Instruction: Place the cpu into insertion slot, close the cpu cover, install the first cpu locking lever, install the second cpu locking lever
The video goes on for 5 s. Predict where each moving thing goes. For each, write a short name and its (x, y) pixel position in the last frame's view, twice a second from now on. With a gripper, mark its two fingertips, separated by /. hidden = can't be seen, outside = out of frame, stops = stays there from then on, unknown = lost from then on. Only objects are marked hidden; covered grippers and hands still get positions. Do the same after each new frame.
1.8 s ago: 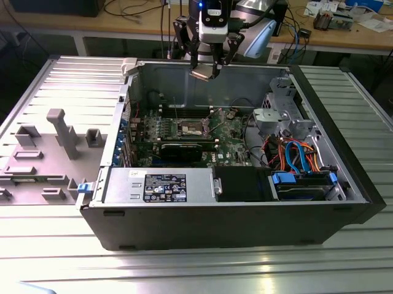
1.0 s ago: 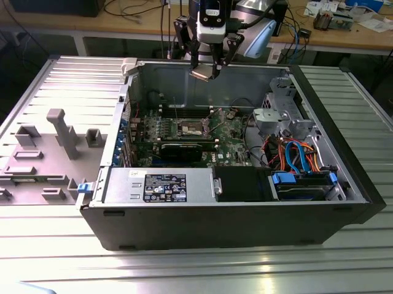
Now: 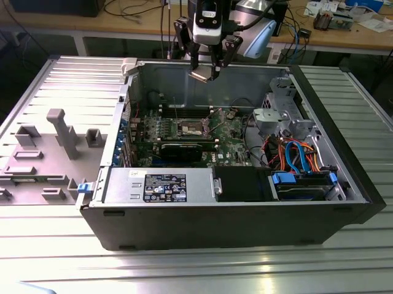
silver CPU chip: (202, 73) (202, 73) (202, 73) (202, 74) (202, 75) (202, 75) (202, 76) (202, 76) (202, 77) (202, 80) (202, 82)
gripper: (212, 79)/(195, 71) (212, 79)/(195, 71) (212, 79)/(195, 71) (212, 79)/(196, 71) (212, 81)/(196, 73) (212, 81)/(196, 73) (212, 81)/(196, 73) (212, 81)/(196, 73) (212, 83)/(197, 74) (212, 85)/(197, 76) (211, 88)/(197, 79)

